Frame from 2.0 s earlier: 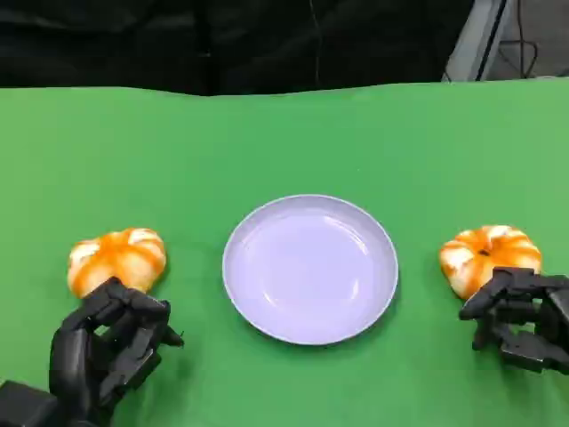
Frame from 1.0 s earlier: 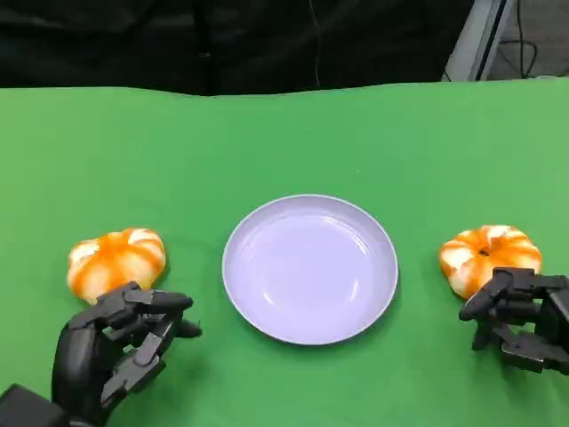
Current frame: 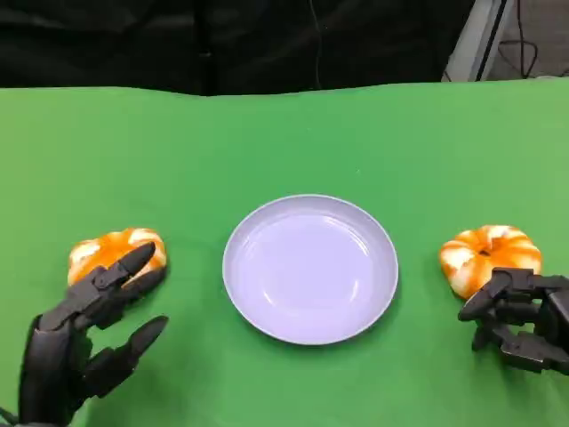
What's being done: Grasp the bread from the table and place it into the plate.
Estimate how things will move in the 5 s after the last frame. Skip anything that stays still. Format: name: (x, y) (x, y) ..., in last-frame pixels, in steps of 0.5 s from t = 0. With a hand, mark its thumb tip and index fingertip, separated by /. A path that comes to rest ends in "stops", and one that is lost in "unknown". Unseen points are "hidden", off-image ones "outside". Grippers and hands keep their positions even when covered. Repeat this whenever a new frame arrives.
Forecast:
left robot hand: (164, 319)/(152, 246) (155, 315)/(140, 226) (142, 316)/(130, 230) (139, 310)/(124, 222) (141, 306)/(121, 211) (149, 302)/(131, 206) (152, 307)/(132, 216) (156, 313)/(134, 226) (145, 309)/(134, 228) (134, 305)/(133, 230) (132, 300)/(135, 233)

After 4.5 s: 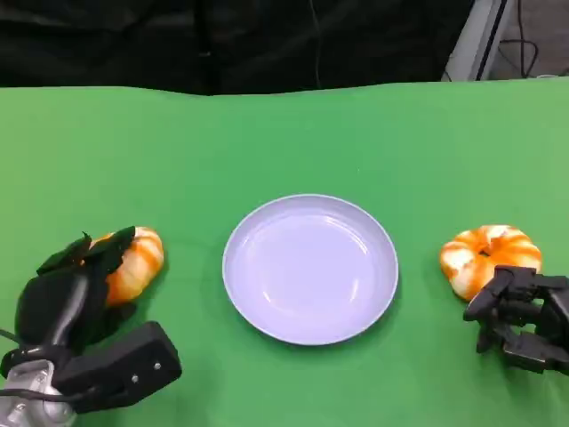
orange striped bread roll: (116, 265) (115, 264) (115, 263) (117, 263) (116, 262) (132, 247) (140, 239) (145, 236) (159, 232) (179, 227) (217, 231)
left robot hand: (134, 305)/(133, 230) (132, 300)/(135, 233) (131, 294)/(137, 237) (133, 296)/(140, 246) (133, 297)/(139, 246) (146, 284)/(153, 232) (153, 277)/(161, 225) (157, 275)/(165, 222) (170, 272)/(179, 219) (189, 268)/(198, 216) (224, 274)/(236, 222)

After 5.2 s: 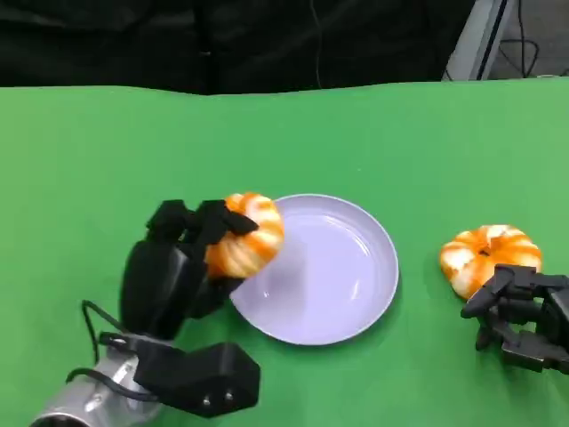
orange striped bread roll: (236, 236) (261, 240) (286, 243) (311, 247) (313, 258) (312, 267) stops
lavender plate: (310, 270) (310, 270) (310, 270) (310, 270) (310, 270) (310, 270) (310, 266) (309, 261) stops
left robot hand: (243, 278)/(256, 228) (266, 281)/(281, 231) (289, 284)/(305, 234) (312, 286)/(330, 237) (315, 296)/(333, 247) (313, 302)/(334, 249) (316, 306)/(333, 245) (319, 309)/(332, 239) (322, 310)/(330, 232) (320, 301)/(325, 217) (319, 291)/(319, 202)

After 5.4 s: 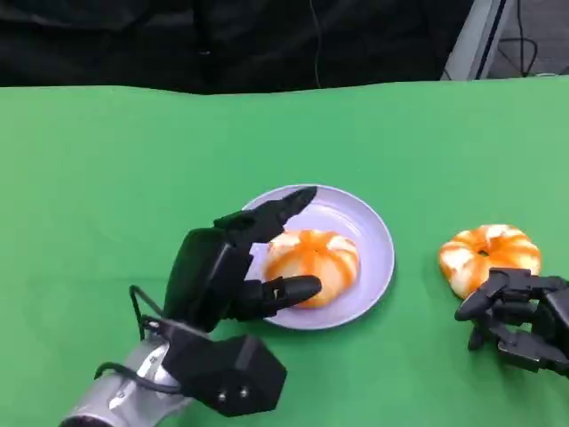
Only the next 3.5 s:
left robot hand: (318, 284)/(315, 189) (275, 278)/(262, 185) (235, 270)/(214, 183) (209, 270)/(185, 189) (190, 278)/(167, 202) (168, 281)/(146, 215) (155, 292)/(150, 247) (150, 304)/(167, 283)

